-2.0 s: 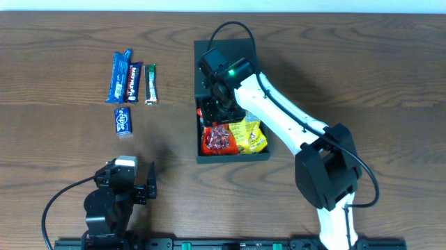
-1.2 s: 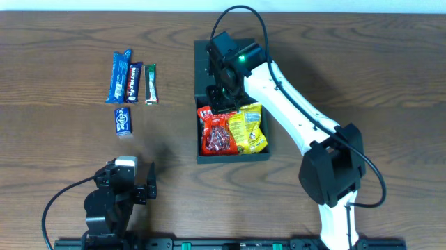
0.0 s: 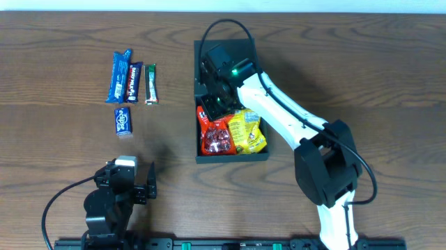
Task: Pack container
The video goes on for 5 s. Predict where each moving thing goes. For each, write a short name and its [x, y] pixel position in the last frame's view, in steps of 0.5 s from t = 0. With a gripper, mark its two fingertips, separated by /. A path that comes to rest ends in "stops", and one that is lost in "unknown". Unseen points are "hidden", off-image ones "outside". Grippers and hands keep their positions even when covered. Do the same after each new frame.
robot's left gripper: [117, 160]/[152, 164] [117, 160]/[152, 164] [117, 160]/[152, 164] [117, 160]/[152, 164] [117, 160]/[152, 164] [147, 141]/[177, 157] [118, 128]/[153, 133] [86, 75]/[123, 77] [84, 41]/[119, 43] [82, 41]/[114, 42] [93, 62]/[122, 61]
robot's right gripper: [210, 113]/[210, 113] [212, 120]/[212, 120] [212, 121]/[212, 121] [258, 5]/outside [321, 2]/outside [296, 25]/[321, 12] [277, 30]/[299, 15] [275, 36]/[297, 23] [275, 39]/[297, 27] [274, 40]/[295, 28] [260, 48]/[281, 34]

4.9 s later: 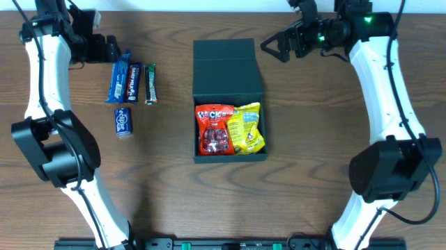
long blue snack pack: [118, 76] [118, 76] [118, 76] [118, 76] [116, 76] [116, 77] [116, 73] [140, 47] [179, 72] [218, 102] [254, 128]
robot's left gripper: [90, 56]/[120, 56] [99, 68]/[127, 67] [101, 72]/[127, 72] [109, 77]/[128, 78] [110, 77]/[124, 78] [112, 78]/[124, 79] [110, 75]/[122, 73] [136, 50]/[147, 46] [225, 76]/[238, 77] [239, 108]/[252, 108] [246, 127]/[259, 126]
robot's right gripper: [262, 46]/[283, 32] [258, 54]/[280, 41] [257, 56]/[279, 43] [255, 57]/[277, 44] [255, 57]/[277, 44] [255, 57]/[277, 44] [255, 56]/[277, 43] [268, 51]/[293, 40] [290, 51]/[314, 45] [310, 51]/[332, 46] [311, 51]/[333, 45]

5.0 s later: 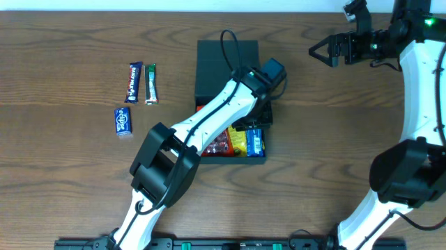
robot's left gripper: [246, 127]/[259, 127] [246, 130]/[262, 131] [239, 117]/[273, 121] [251, 99]/[251, 99] [253, 104]/[254, 104] [255, 109]/[256, 109] [206, 74]/[207, 74] [163, 87]/[164, 87] [125, 72]/[152, 66] [133, 78]/[158, 73] [137, 76]/[158, 72]
robot's right gripper: [311, 51]/[333, 45] [311, 51]/[333, 45] [311, 51]/[333, 45] [311, 51]/[333, 45] [311, 51]/[333, 45] [311, 50]/[333, 45] [311, 53]/[333, 48] [298, 71]/[321, 66] [284, 73]/[307, 65] stops

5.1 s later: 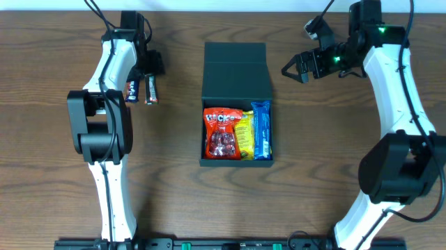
green and white snack bar: [151, 84] [151, 84] [151, 84] [151, 85] [151, 86] [175, 90] [216, 96] [244, 113] [250, 124] [250, 131] [248, 134]
robot's left gripper: [138, 76]/[159, 72] [141, 81]/[160, 77] [142, 81]/[156, 78] [144, 82]/[153, 80] [145, 85]/[152, 83] [150, 62]/[158, 60] [208, 89]/[215, 90] [241, 106]/[249, 107] [249, 119]/[257, 120] [243, 123]/[252, 124] [228, 106]/[248, 108]
robot's right gripper: [284, 71]/[306, 63] [284, 69]/[306, 61] [284, 69]/[306, 61] [284, 69]/[306, 61] [284, 69]/[306, 61] [284, 66]/[307, 57] [316, 48]/[341, 44] [319, 49]/[345, 47] [323, 49]/[348, 47] stops

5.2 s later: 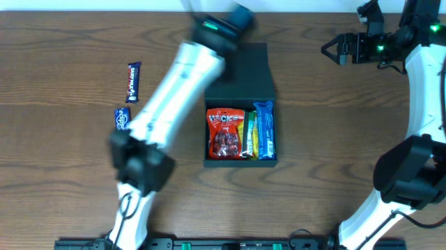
Dairy Milk chocolate bar: [133, 82] [133, 82] [133, 82] [133, 82] [133, 82] [133, 82] [133, 82] [135, 83] [137, 85] [145, 65] [235, 97]
robot's left gripper: [188, 75]/[211, 74] [101, 67]/[128, 63] [118, 84]/[140, 83] [123, 87]/[141, 86] [123, 83]/[141, 83] [124, 81]/[141, 81] [126, 82]/[143, 81] [131, 82]/[142, 81] [134, 83]/[139, 82] [143, 61]/[148, 60] [234, 95]/[239, 97]

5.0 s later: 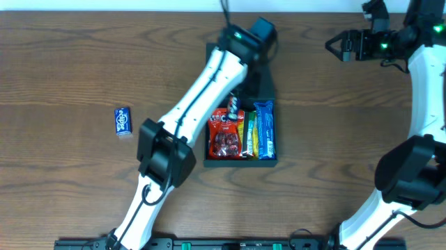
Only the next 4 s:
Dairy Milk chocolate bar: [235, 97] [231, 117] [226, 135] [233, 133] [238, 132] stops
robot's left gripper: [234, 95]/[239, 97] [229, 115]/[234, 116] [227, 127]/[231, 129] [236, 124]/[241, 125] [237, 126]/[242, 127] [219, 108]/[238, 110] [119, 110]/[141, 105] [104, 131]/[125, 123] [107, 121]/[130, 118]

